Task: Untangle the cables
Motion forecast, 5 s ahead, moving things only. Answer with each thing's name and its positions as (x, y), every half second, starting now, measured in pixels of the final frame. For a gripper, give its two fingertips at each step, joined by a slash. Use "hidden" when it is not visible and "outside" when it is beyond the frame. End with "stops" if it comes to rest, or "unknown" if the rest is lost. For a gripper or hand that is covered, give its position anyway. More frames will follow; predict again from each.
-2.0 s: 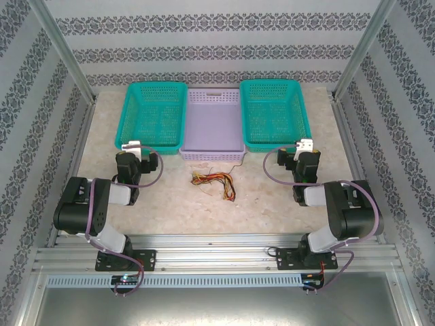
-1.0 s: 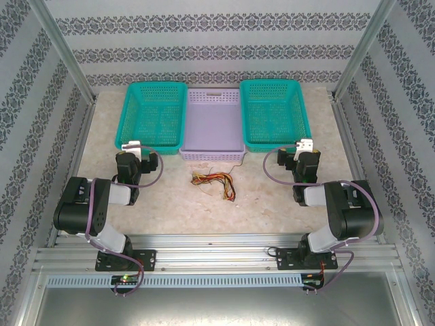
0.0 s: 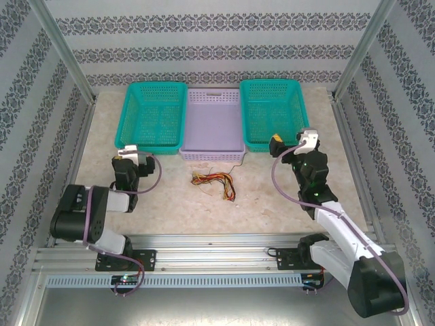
tangled cable bundle: (217, 181) (217, 181) (217, 181) (217, 181) (217, 181) (216, 182) (214, 184) (214, 180) (213, 175) (212, 169) (215, 169)
red cable: (219, 181) (219, 181) (219, 181) (219, 181) (219, 181) (218, 182) (216, 183) (216, 179) (215, 174) (215, 168) (220, 168)
red cable: (217, 180) (217, 180) (217, 180) (217, 180) (217, 180) (216, 181) (214, 182) (213, 178) (212, 172) (212, 166) (216, 166)
robot's left gripper: (124, 156)/(147, 154) (106, 146)/(129, 135) (135, 149)/(149, 137) (143, 163)/(161, 151) (144, 167)/(163, 154) (156, 180)/(178, 171) (166, 185)/(188, 178) (174, 181)/(195, 175) (183, 180)/(203, 175) (189, 178)/(197, 177) (191, 177)/(192, 177)
robot's right gripper: (277, 135)/(302, 135) (260, 143)/(280, 145) (233, 167)/(254, 165) (225, 184)/(245, 181) (226, 188)/(241, 186) (226, 191)/(234, 190) (229, 190)/(230, 190) (228, 181)/(228, 181) (223, 174)/(224, 174) (225, 171)/(226, 171) (230, 172)/(230, 172)

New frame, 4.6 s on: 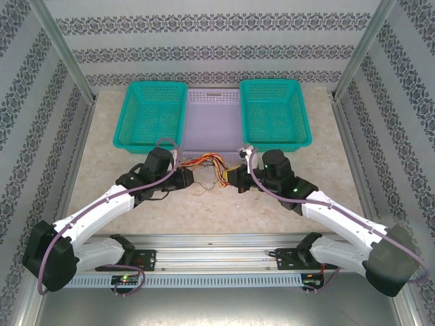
tangled cable bundle: (212, 168) (216, 169) (221, 169) (229, 168) (234, 169) (237, 169) (233, 169) (227, 175) (224, 184) stops
red cable: (215, 167) (221, 168) (228, 168) (240, 168) (250, 167) (256, 167) (255, 169) (245, 174) (237, 182) (237, 186) (237, 189)
red cable: (211, 165) (217, 166) (223, 167) (231, 169) (237, 169) (238, 169) (229, 169) (220, 173) (217, 180) (215, 180) (213, 180)
robot's left gripper: (191, 178)/(194, 178) (191, 176)/(192, 176) (195, 176)/(195, 176) (193, 177)/(194, 177) (189, 172)/(190, 172) (187, 175)/(188, 175) (180, 175)/(181, 175) (173, 176)/(174, 176) (180, 176)/(181, 176) (187, 170)/(188, 170) (195, 163)/(196, 163)
robot's right gripper: (224, 173)/(224, 173) (236, 169)/(236, 169) (251, 168)/(252, 168) (271, 164)/(271, 164) (289, 163)/(289, 163) (292, 167)/(292, 167) (293, 167)/(293, 167) (281, 168)/(286, 170) (262, 164)/(277, 167) (255, 154)/(273, 155) (241, 155)/(260, 151)

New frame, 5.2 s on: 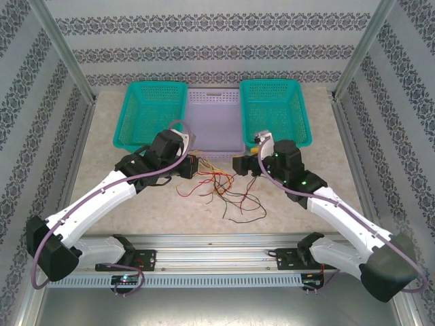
tangled cable bundle: (222, 185) (221, 183) (221, 181) (222, 176) (226, 167) (234, 165) (234, 166) (232, 166) (234, 163) (235, 159) (232, 160)
red cable: (237, 191) (237, 191) (238, 191) (241, 192) (245, 187) (249, 187) (251, 189) (251, 189) (257, 190) (272, 203) (278, 207)
red cable: (212, 180) (212, 178) (212, 175) (219, 168) (226, 160) (232, 159) (230, 159) (229, 157) (248, 146) (252, 141) (249, 144)
robot's left gripper: (196, 163)/(197, 163) (199, 161)/(200, 161) (199, 159)/(200, 160) (197, 161)/(198, 161) (193, 158)/(194, 159) (193, 156)/(194, 156) (190, 154)/(191, 155) (185, 154)/(186, 154) (166, 156)/(167, 156) (167, 160)/(168, 160) (168, 156)/(169, 156)
robot's right gripper: (233, 158)/(251, 151) (218, 174)/(232, 164) (217, 173)/(229, 164) (228, 166)/(229, 166) (241, 158)/(242, 158) (251, 154)/(251, 154) (247, 156)/(249, 155) (247, 155)/(247, 155) (272, 147)/(272, 147) (285, 146)/(286, 146) (286, 146)/(287, 147)

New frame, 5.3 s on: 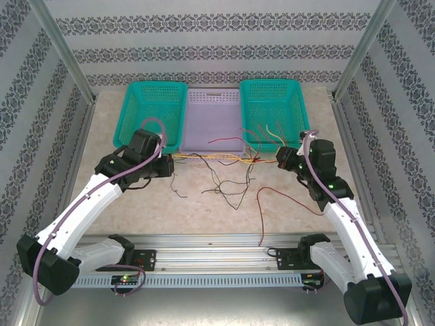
tangled cable bundle: (230, 162) (219, 171) (214, 183) stops
red cable: (279, 207) (279, 207) (279, 208) (278, 208) (278, 209) (277, 208) (278, 207) (278, 206) (278, 197) (278, 178) (279, 159)
red cable: (247, 147) (236, 157) (228, 173) stops
robot's left gripper: (169, 164)/(170, 164) (160, 169)/(161, 168) (160, 175)/(160, 175) (165, 180)/(166, 180) (176, 168)/(177, 168) (169, 164)/(170, 164) (161, 167)/(162, 166) (161, 168)/(161, 168) (160, 169)/(160, 169) (158, 170)/(159, 170) (162, 172)/(163, 171)
robot's right gripper: (281, 150)/(281, 150) (271, 165)/(279, 168) (267, 172)/(283, 175) (267, 184)/(284, 187) (266, 190)/(281, 194) (269, 189)/(277, 191) (267, 183)/(278, 186) (258, 184)/(267, 187) (263, 185)/(265, 186) (264, 183)/(264, 183) (269, 165)/(269, 165)

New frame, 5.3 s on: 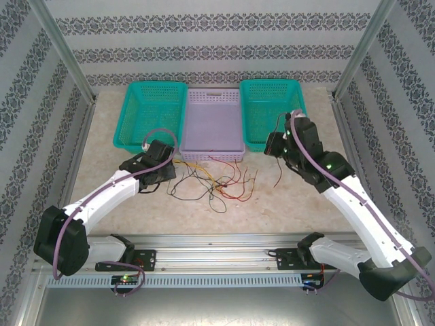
tangled cable bundle: (215, 182) (216, 182) (217, 183) (217, 183) (217, 183) (217, 184) (217, 185) (221, 183) (226, 179) (230, 176) (222, 177)
red cable: (279, 147) (273, 120) (268, 108) (266, 115) stops
red cable: (231, 174) (233, 175) (235, 175) (235, 175) (235, 175) (235, 176) (235, 177) (243, 172) (253, 165) (263, 158) (289, 141)
robot's left gripper: (166, 171)/(167, 171) (173, 170)/(173, 169) (176, 166)/(177, 166) (173, 167)/(174, 167) (175, 167)/(176, 167) (177, 170)/(178, 170) (179, 170)/(180, 170) (178, 169)/(179, 169) (177, 170)/(178, 170) (172, 171)/(173, 171) (157, 166)/(158, 166)
robot's right gripper: (271, 138)/(271, 138) (268, 85)/(268, 85) (256, 100)/(256, 100) (251, 110)/(259, 112) (232, 124)/(244, 124) (227, 176)/(238, 173) (226, 168)/(236, 165) (229, 167)/(230, 167) (252, 145)/(252, 145) (269, 143)/(269, 143) (308, 134)/(308, 134)

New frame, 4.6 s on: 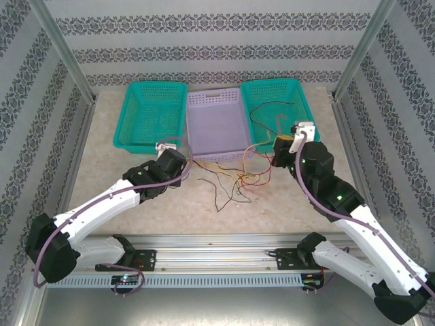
tangled cable bundle: (231, 175) (220, 177) (215, 181) (212, 183) (211, 183) (212, 182) (214, 181) (215, 180) (217, 178) (219, 176) (221, 173)
red cable: (265, 156) (295, 137) (296, 130) (288, 126) (279, 122) stops
robot's left gripper: (170, 169)/(171, 169) (155, 166)/(156, 166) (152, 166)/(153, 166) (160, 167)/(161, 167) (164, 169)/(165, 169) (169, 166)/(170, 166) (173, 165)/(174, 165) (181, 166)/(182, 166) (187, 165)/(188, 165) (184, 164)/(191, 165) (180, 165)/(197, 167)
robot's right gripper: (279, 137)/(279, 137) (315, 135)/(315, 135) (334, 133)/(334, 133) (320, 100)/(320, 100) (301, 96)/(301, 96) (292, 99)/(292, 99) (283, 102)/(292, 104) (237, 120)/(251, 118) (217, 176)/(227, 171) (224, 173)/(224, 173) (234, 164)/(234, 164)

